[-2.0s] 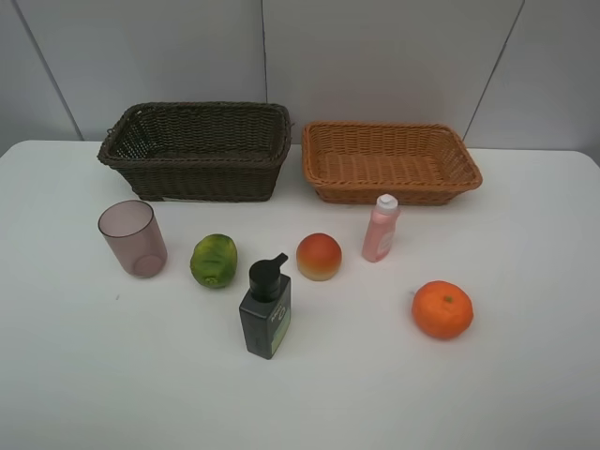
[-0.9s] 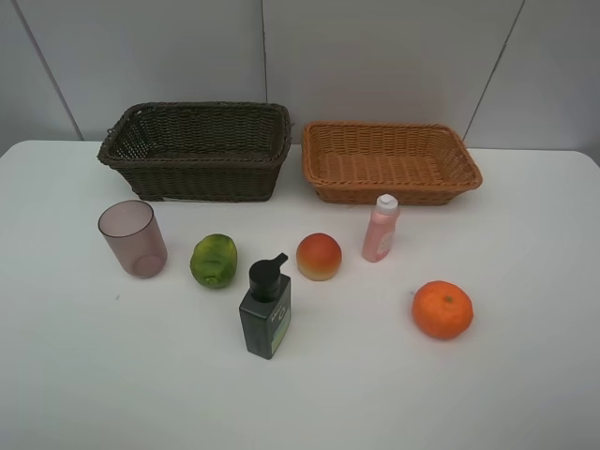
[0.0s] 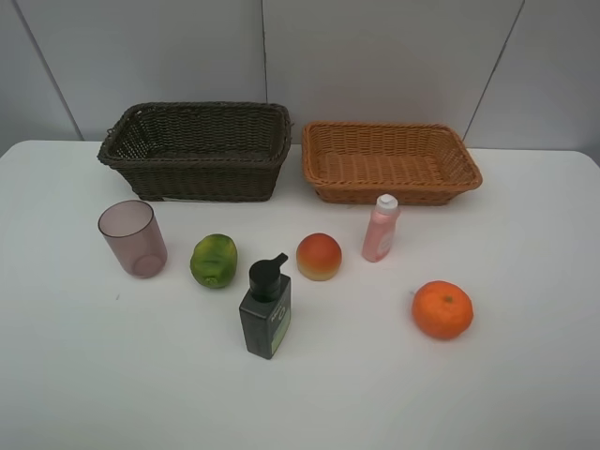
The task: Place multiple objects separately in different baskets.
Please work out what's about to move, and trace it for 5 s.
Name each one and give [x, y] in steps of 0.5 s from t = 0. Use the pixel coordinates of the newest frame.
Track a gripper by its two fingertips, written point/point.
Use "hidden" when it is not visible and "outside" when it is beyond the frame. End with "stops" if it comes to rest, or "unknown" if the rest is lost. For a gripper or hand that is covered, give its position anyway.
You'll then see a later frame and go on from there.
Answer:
black robot gripper: outside outside outside [584, 251]/[598, 251] [521, 268]/[592, 258] [479, 271]/[564, 269] [442, 274]/[523, 275] [416, 285]/[492, 287] [406, 301]/[480, 303] [405, 310]/[477, 311] [406, 315]/[475, 313]

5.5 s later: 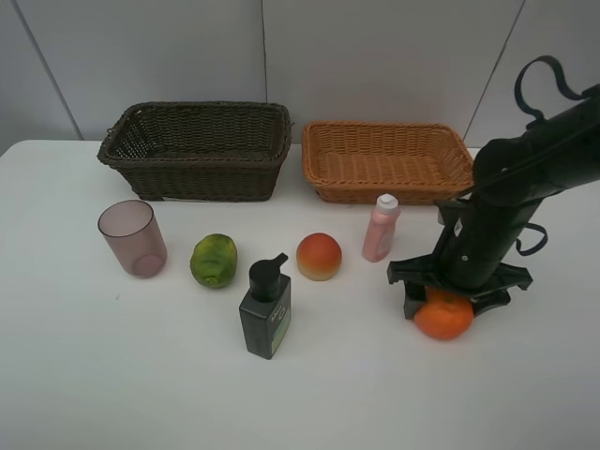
orange fruit: [442, 311] [445, 279] [454, 193] [416, 151] [385, 126] [374, 149] [366, 154] stops
black robot gripper: [408, 319]/[474, 316] [409, 289]/[476, 283] [418, 210]/[486, 192] [386, 163]/[442, 152] [359, 134]/[407, 127] [352, 150]/[399, 144] [352, 143]/[411, 136] [351, 165]/[415, 161] [350, 187]/[420, 185] [350, 202]/[422, 206] [351, 213]/[423, 225]

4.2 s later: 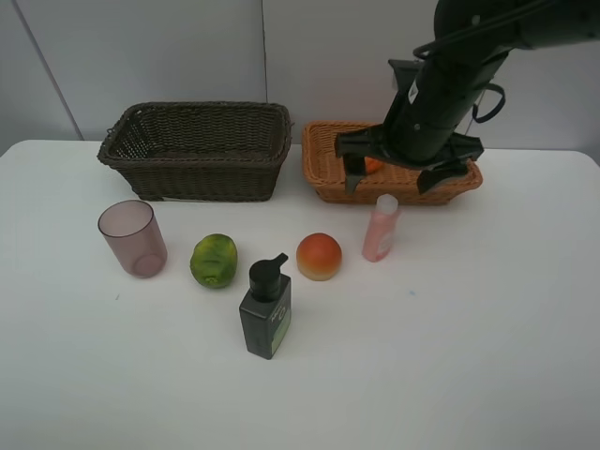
pink bottle with white cap: [381, 229] [381, 229] [381, 229] [381, 229] [382, 229] [386, 220] [334, 165] [270, 110] [259, 118] [247, 126] [256, 136]
black robot gripper: [350, 194]/[421, 193] [351, 205]/[422, 212] [353, 215]/[421, 228] [360, 222]/[412, 231] [367, 228]/[403, 234] [376, 225]/[403, 223] [324, 169]/[351, 161] [261, 113]/[286, 104] [248, 123]/[271, 119] [235, 132]/[255, 133] [237, 146]/[273, 148]

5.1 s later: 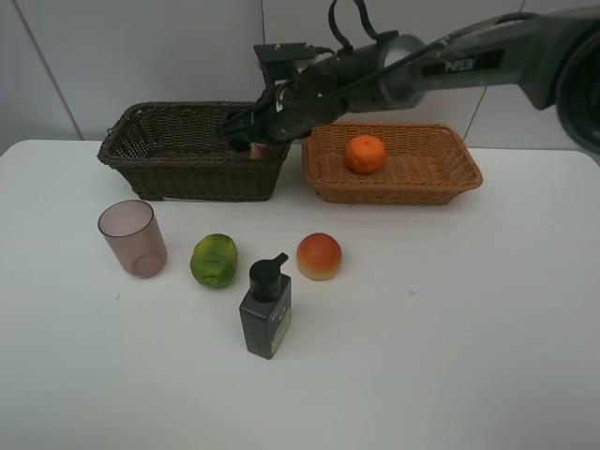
black robot gripper: [237, 150]/[277, 151] [253, 136]/[306, 129] [273, 153]/[335, 149] [298, 194]/[363, 200] [296, 218]/[363, 229] [287, 225]/[354, 235] [289, 231]/[355, 240] [289, 239]/[355, 249] [291, 248]/[355, 258] [294, 252]/[350, 261] [298, 257]/[346, 264]

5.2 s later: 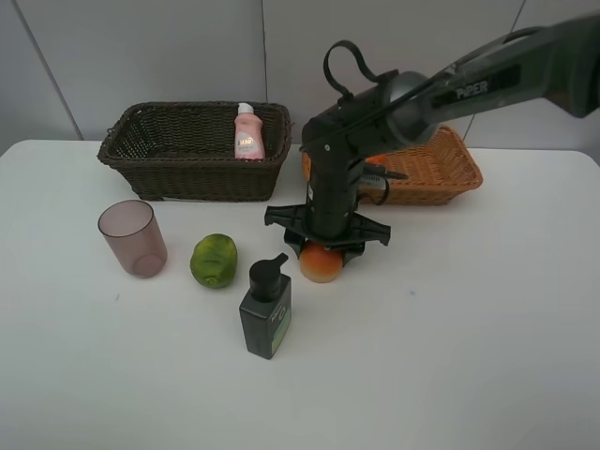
red-yellow peach: [321, 260] [334, 224] [369, 191] [416, 173] [417, 137] [419, 155] [418, 160] stops
black robot gripper: [299, 259]/[344, 265] [309, 230]/[358, 224] [343, 203]/[393, 188] [392, 182]/[441, 172] [395, 139]/[438, 134] [398, 155]/[439, 150] [393, 146]/[443, 143] [367, 142]/[427, 142] [328, 164]/[400, 164] [288, 205]/[371, 204] [241, 248]/[332, 249]

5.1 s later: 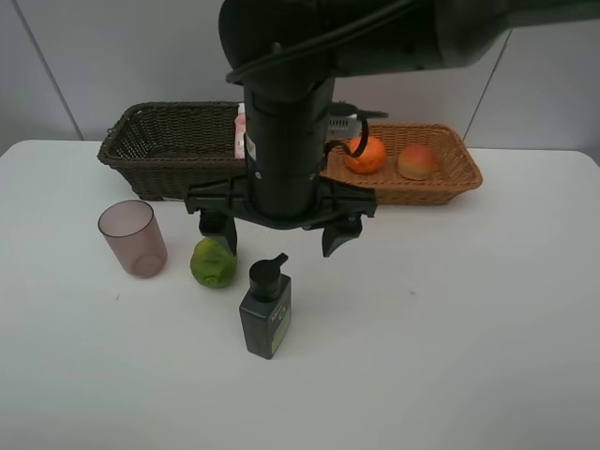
dark pump bottle: [266, 309] [266, 309] [266, 309] [263, 311] [262, 312] [271, 275] [263, 221] [236, 183] [210, 146] [198, 138] [201, 145]
black robot gripper: [233, 255]/[326, 256] [229, 271]/[318, 277] [227, 293]/[312, 302] [245, 301]/[283, 305] [246, 302]/[282, 305] [252, 263]/[288, 256] [244, 212]/[278, 201] [221, 181]/[249, 174] [198, 149]/[221, 147] [188, 145]/[210, 145] [189, 153]/[215, 155]

